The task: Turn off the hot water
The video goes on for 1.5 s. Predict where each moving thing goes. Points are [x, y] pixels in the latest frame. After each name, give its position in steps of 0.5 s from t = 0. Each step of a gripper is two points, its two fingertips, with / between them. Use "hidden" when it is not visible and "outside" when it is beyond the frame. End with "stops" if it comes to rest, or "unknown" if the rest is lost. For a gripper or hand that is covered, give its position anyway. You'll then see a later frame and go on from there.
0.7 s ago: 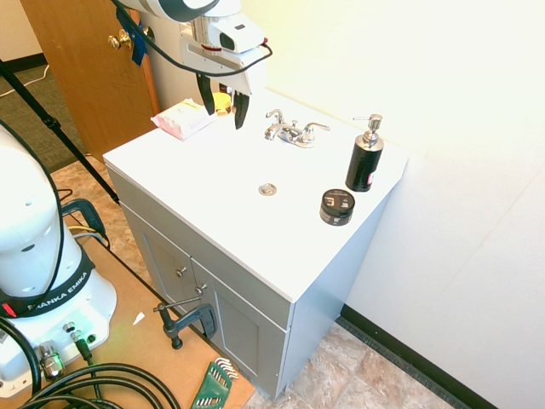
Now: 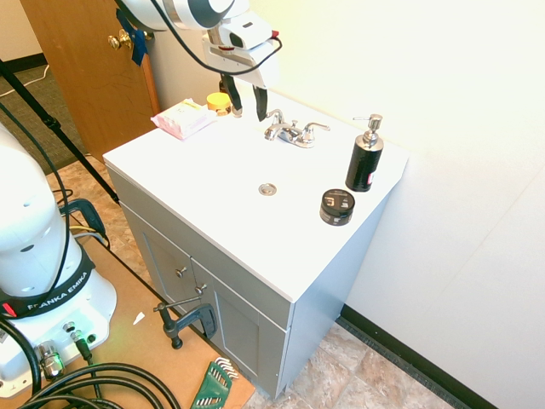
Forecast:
gripper: [260, 115]/[238, 104] [287, 116]/[267, 108] [286, 117]/[267, 109] [280, 106]/[261, 99]

